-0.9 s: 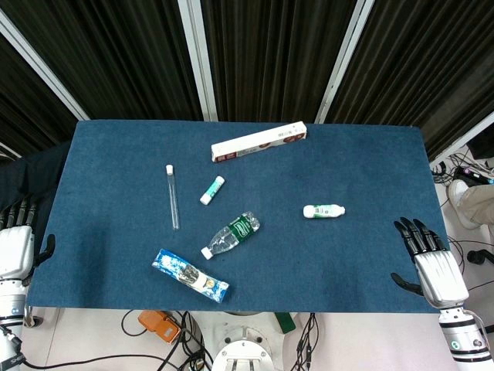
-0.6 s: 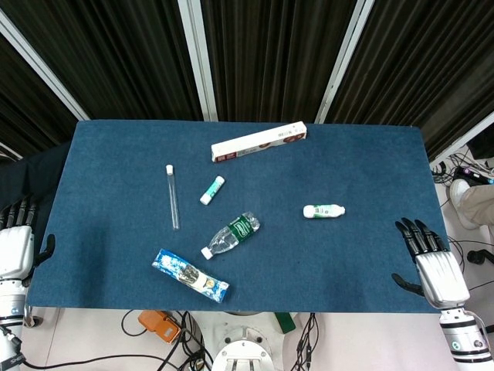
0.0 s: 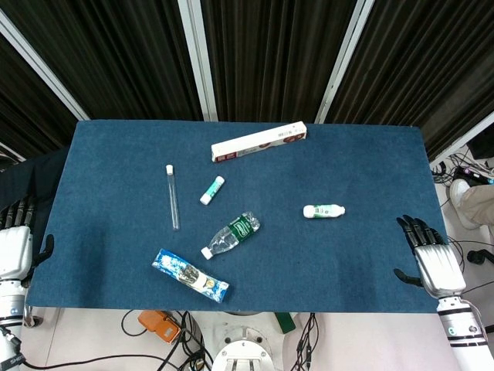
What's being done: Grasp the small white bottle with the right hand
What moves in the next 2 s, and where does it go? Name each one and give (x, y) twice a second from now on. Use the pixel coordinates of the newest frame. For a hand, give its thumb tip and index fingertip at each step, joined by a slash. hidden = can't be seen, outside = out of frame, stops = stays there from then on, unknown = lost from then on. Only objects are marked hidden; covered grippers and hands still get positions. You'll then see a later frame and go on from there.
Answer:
right robot hand: (394, 270)/(398, 219) (363, 240)/(357, 194) (327, 226)/(320, 195) (321, 223)/(316, 197) (316, 219)/(318, 203)

